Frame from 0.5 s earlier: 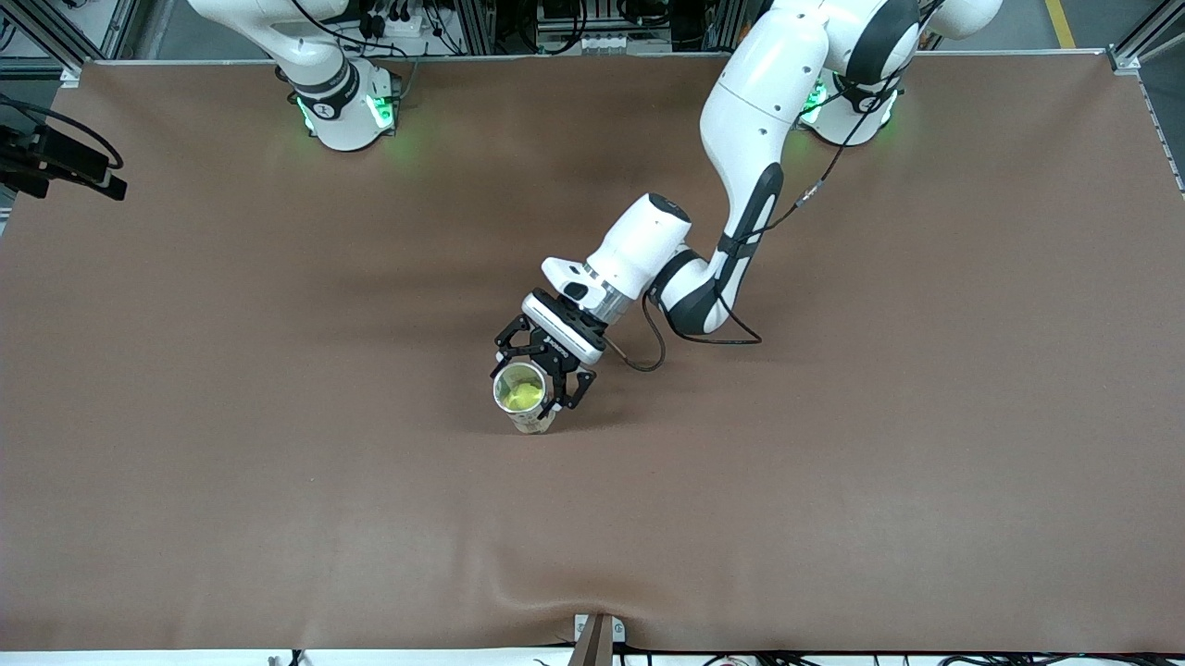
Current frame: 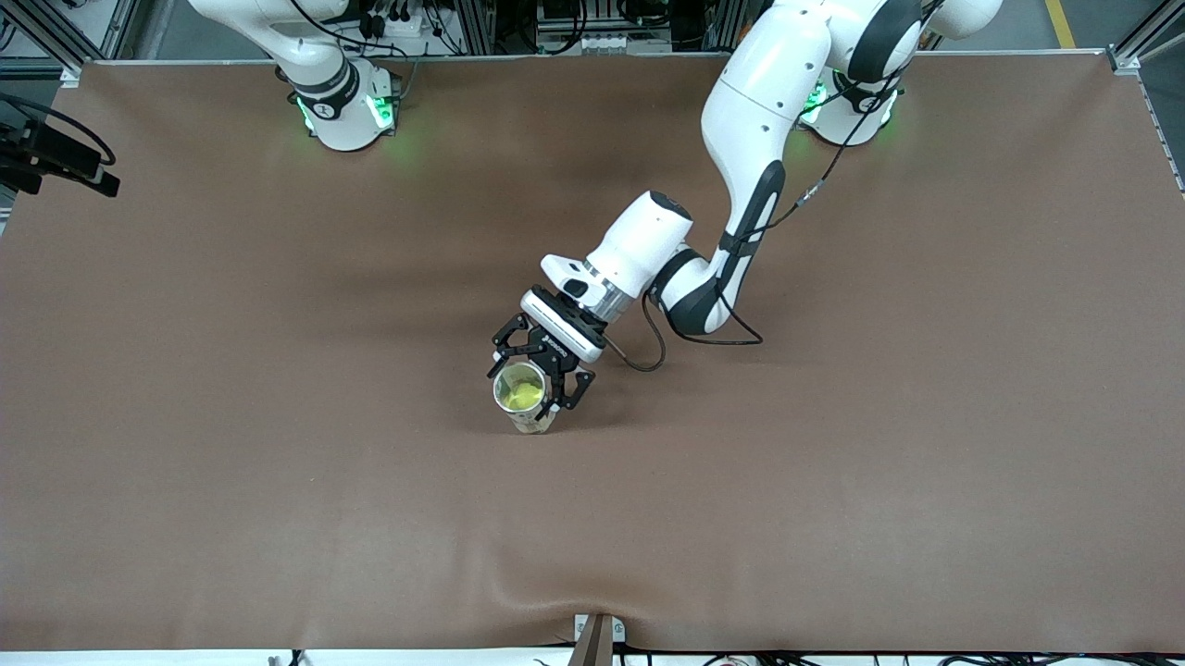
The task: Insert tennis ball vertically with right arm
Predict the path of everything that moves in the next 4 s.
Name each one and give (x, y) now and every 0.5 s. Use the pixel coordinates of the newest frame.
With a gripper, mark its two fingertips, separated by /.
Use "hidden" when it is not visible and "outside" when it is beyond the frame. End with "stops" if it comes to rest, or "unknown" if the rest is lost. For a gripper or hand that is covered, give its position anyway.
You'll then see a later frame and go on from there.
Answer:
robot's left gripper: (489, 378)/(533, 416) (484, 375)/(529, 416) (491, 384)/(543, 422) (568, 403)/(632, 433) (688, 400)/(758, 419) (830, 390)/(901, 399) (968, 363)/(1041, 361) (1009, 334)/(1085, 334) (1029, 280)/(1109, 281)
robot's right gripper: (45, 188)/(117, 190) (37, 180)/(111, 181) (55, 202)/(132, 202) stops

